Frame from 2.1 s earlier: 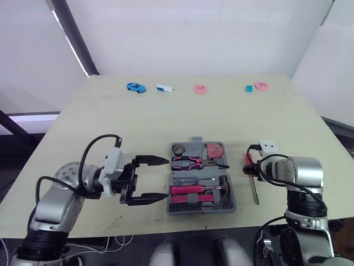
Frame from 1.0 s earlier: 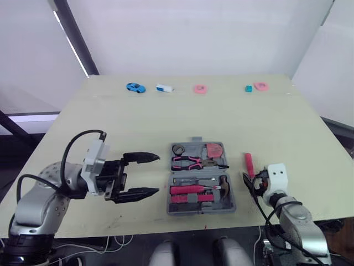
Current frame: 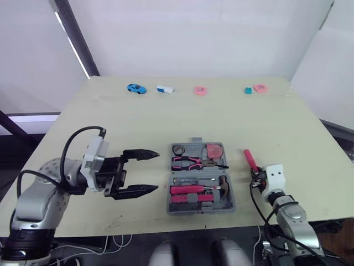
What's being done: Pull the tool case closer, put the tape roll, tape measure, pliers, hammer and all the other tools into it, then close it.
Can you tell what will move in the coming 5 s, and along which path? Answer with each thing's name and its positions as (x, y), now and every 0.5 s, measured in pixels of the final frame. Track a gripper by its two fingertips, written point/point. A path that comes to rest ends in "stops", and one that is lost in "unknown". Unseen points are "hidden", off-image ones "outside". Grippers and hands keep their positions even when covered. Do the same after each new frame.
pink-handled screwdriver: (258, 172) (246, 171) (214, 194) (204, 203) (200, 205) stops
left gripper: (160, 155)/(159, 187) (158, 165)/(155, 196) (147, 175)/(143, 208) (146, 180)/(140, 213) (146, 179)/(141, 212) (148, 180)/(143, 213) (148, 181)/(143, 213) (148, 175)/(145, 207) (147, 165)/(149, 193) (107, 162)/(123, 173) (96, 170)/(114, 178)
right gripper: (252, 169)/(259, 167) (242, 174)/(246, 167) (212, 198)/(213, 193) (203, 206)/(203, 201) (199, 208)/(199, 203) (196, 208)/(196, 203) (194, 206)/(195, 202) (199, 197)/(200, 194) (211, 180)/(213, 176) (270, 187)/(284, 177) (300, 196)/(320, 187)

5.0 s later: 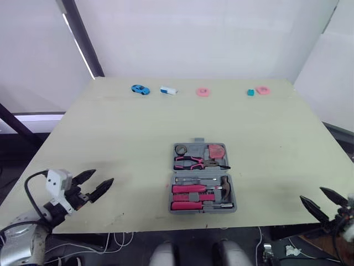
pink-handled screwdriver: (200, 206) (200, 206) (200, 206) (200, 206) (200, 206) (200, 206) (202, 210) (203, 215) (204, 219) stops
grey tool case: (201, 179) (201, 179) (201, 179) (201, 179) (202, 179) (203, 180) (204, 182) (205, 186) (205, 189) stops
black tape roll: (181, 150) (181, 150) (181, 150) (181, 150) (182, 150) (183, 150) (183, 152) (183, 155) (183, 158) stops
pink tape measure: (217, 151) (217, 151) (217, 151) (217, 151) (217, 152) (218, 152) (218, 154) (219, 157) (219, 159) stops
pink and black pliers: (197, 163) (197, 163) (197, 163) (197, 163) (198, 163) (199, 163) (199, 166) (199, 169) (199, 172) stops
pink-handled hammer: (202, 189) (202, 189) (202, 189) (202, 189) (203, 189) (204, 189) (204, 192) (206, 196) (206, 200) stops
pink bit holder: (194, 198) (194, 198) (194, 198) (194, 198) (194, 198) (194, 198) (195, 202) (196, 206) (197, 210) stops
clear tester screwdriver: (196, 180) (196, 180) (196, 180) (196, 180) (196, 180) (197, 180) (197, 183) (198, 187) (198, 190) stops
left gripper: (96, 170)/(114, 178) (136, 168)/(142, 173) (158, 172)/(159, 174) (166, 174)/(167, 175) (172, 174)/(173, 175) (177, 173)/(176, 174) (178, 175)/(177, 177) (178, 179)/(178, 181) (178, 182)/(178, 184) (178, 184)/(177, 186) (174, 185)/(173, 186)
right gripper: (300, 196)/(320, 187) (258, 176)/(263, 171) (236, 175)/(237, 173) (230, 175)/(230, 173) (227, 173)/(227, 172) (227, 173)/(227, 172) (228, 176)/(228, 174) (228, 179)/(229, 178) (229, 182)/(229, 181) (228, 184)/(229, 182) (235, 183)/(236, 181)

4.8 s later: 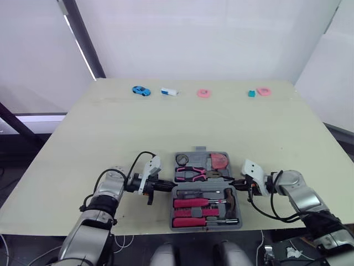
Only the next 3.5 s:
grey tool case: (205, 192) (203, 191) (203, 191) (202, 190) (201, 189) (201, 192) (202, 198) (203, 204)
left gripper: (178, 185)/(177, 186) (168, 185)/(168, 186) (185, 190)/(185, 192) (188, 198)/(188, 201) (191, 207)/(191, 210) (181, 204)/(182, 209) (161, 193)/(165, 202) (141, 181)/(148, 195)
right gripper: (228, 184)/(229, 182) (245, 181)/(246, 179) (235, 158)/(244, 154) (225, 157)/(231, 154) (215, 156)/(218, 154) (222, 165)/(224, 160) (239, 180)/(244, 170) (256, 195)/(264, 180)

